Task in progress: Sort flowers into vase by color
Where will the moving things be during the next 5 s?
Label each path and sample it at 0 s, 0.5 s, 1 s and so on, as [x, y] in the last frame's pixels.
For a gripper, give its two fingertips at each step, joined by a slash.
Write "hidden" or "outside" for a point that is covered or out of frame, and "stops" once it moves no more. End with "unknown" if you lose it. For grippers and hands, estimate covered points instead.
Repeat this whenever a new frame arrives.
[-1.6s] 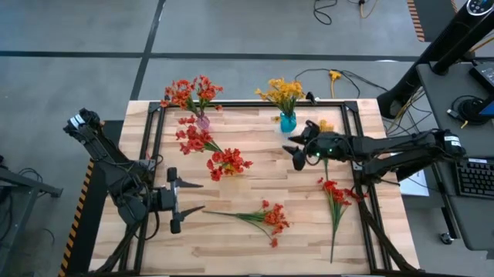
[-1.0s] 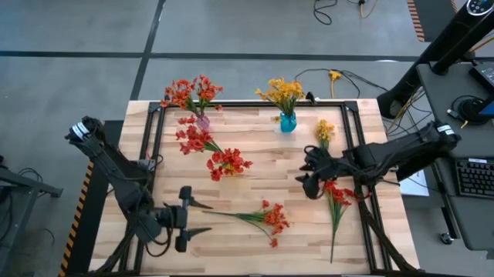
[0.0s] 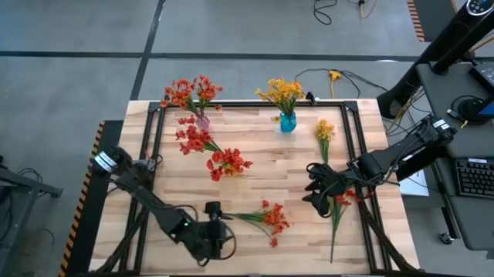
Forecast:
orange flower bunch: [261, 219] [261, 219] [261, 217] [262, 217] [264, 226] [258, 242] [244, 237] [249, 238] [252, 238] stops
robot's left gripper: [233, 220]/[233, 235] [237, 208]/[238, 222] [237, 209]/[238, 216] [237, 214]/[237, 214] [237, 219]/[237, 219] [234, 235]/[234, 236] [227, 230]/[227, 230] [234, 235]/[234, 235] [237, 232]/[237, 232] [237, 228]/[237, 228] [234, 218]/[236, 230]
robot's right gripper: [303, 199]/[305, 191] [302, 198]/[304, 189] [302, 197]/[304, 188] [302, 197]/[304, 188] [301, 193]/[303, 184] [292, 202]/[291, 190] [278, 214]/[276, 202] [251, 229]/[250, 215] [236, 241]/[235, 227] [235, 236]/[235, 233] [236, 235]/[236, 235]

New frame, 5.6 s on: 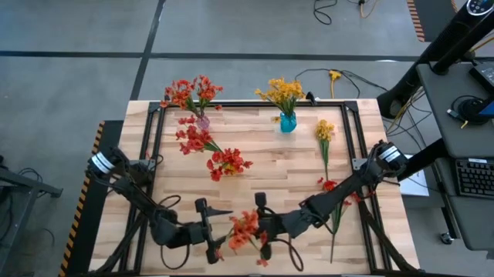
orange flower bunch: [242, 232] [239, 232] [226, 214] [214, 197] [201, 180] [154, 140] [121, 110] [118, 109] [146, 93] [156, 78] [168, 82]
robot's left gripper: [233, 214]/[238, 233] [238, 213]/[242, 227] [240, 220]/[240, 220] [232, 209]/[232, 209] [208, 178]/[208, 179] [175, 137]/[176, 137] [150, 113]/[150, 113] [147, 110]/[147, 110] [166, 100]/[166, 100] [174, 92]/[174, 92] [181, 96]/[182, 96]
robot's right gripper: [235, 227]/[235, 227] [233, 227]/[233, 226] [234, 231]/[233, 221] [241, 226]/[240, 213] [254, 216]/[252, 202] [254, 215]/[253, 201] [251, 207]/[251, 194] [247, 194]/[247, 182] stops

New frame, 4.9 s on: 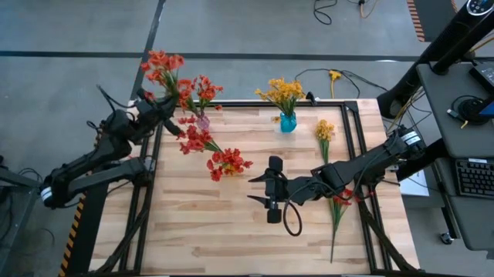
orange flower bunch: [166, 81] [175, 88] [183, 91] [186, 91] [188, 91] [190, 90] stops
robot's left gripper: [180, 94]/[180, 94] [185, 101]/[185, 101] [191, 103]/[191, 103] [194, 103]/[194, 103] [195, 103]/[195, 103] [198, 101]/[198, 101] [200, 102]/[200, 102] [200, 100]/[200, 100] stops

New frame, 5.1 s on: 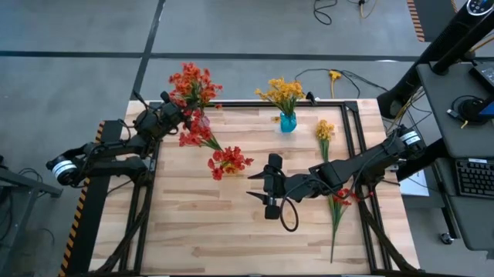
orange flower bunch: [191, 88] [189, 87] [189, 87] [191, 87] [194, 87] [195, 88] [195, 88] [195, 89] [196, 87] [191, 92] [180, 104]
robot's left gripper: [198, 97]/[198, 97] [197, 97]/[197, 97] [197, 96]/[197, 96] [198, 96]/[198, 96] [201, 97]/[201, 97] [201, 97]/[201, 97] [201, 97]/[202, 98] [200, 96]/[203, 99] [201, 98]/[204, 102] [198, 103]/[202, 108] [195, 104]/[199, 109]

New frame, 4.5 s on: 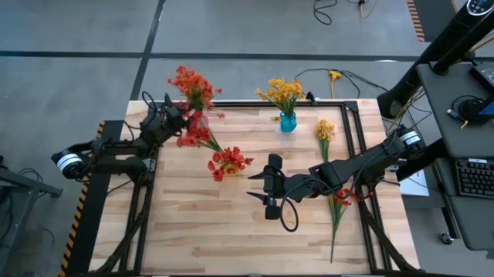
orange flower bunch: [191, 92] [180, 104] [174, 112] stops
robot's left gripper: [198, 103]/[202, 108] [195, 104]/[199, 109] [195, 106]/[201, 112] [196, 111]/[203, 118] [197, 114]/[203, 121] [195, 116]/[201, 123] [193, 122]/[199, 129] [190, 123]/[196, 130] [182, 118]/[189, 125] [177, 117]/[184, 123] [180, 112]/[186, 122]

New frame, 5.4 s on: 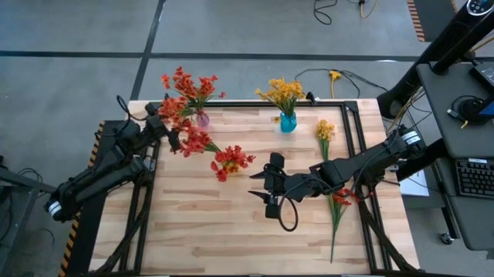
robot's left gripper: [181, 109]/[187, 118] [181, 108]/[188, 117] [180, 113]/[187, 121] [180, 114]/[187, 122] [174, 114]/[182, 121] [162, 110]/[171, 115] [140, 99]/[151, 101] [131, 86]/[142, 92] [142, 90]/[148, 103] [156, 91]/[158, 105] [164, 89]/[167, 102]
robot's right gripper: [248, 190]/[249, 178] [260, 187]/[262, 176] [261, 175]/[264, 165] [262, 171]/[265, 161] [261, 162]/[265, 152] [261, 164]/[265, 155] [262, 166]/[265, 156] [263, 166]/[266, 156] [268, 174]/[271, 165] [296, 177]/[302, 170] [315, 182]/[322, 176]

